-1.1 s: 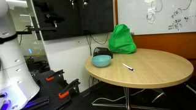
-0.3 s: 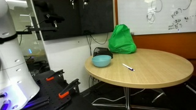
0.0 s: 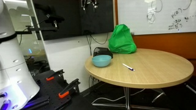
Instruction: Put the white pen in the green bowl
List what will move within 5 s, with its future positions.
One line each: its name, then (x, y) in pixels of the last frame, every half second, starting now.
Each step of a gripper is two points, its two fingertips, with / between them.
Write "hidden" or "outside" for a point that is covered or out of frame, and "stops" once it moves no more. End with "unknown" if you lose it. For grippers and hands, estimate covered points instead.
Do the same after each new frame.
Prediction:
gripper: (96, 12)/(87, 13) (115, 27)/(108, 28) (121, 37)/(118, 36) (123, 35)/(122, 34) (123, 39)/(124, 37) (126, 55)/(131, 52) (125, 62)/(132, 60) (128, 65)/(132, 64) (128, 67)/(132, 66) (128, 67)/(131, 66) (127, 68)/(131, 67)

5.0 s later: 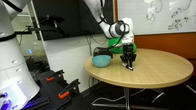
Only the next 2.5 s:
white pen with blue grip: (128, 67) (129, 66) (124, 52) (116, 53) (107, 56) (100, 58)
gripper: (127, 68)/(131, 67) (129, 67)/(131, 66) (125, 53)/(126, 52) (109, 49)/(110, 49) (102, 52)/(103, 52) (101, 56)/(102, 56)

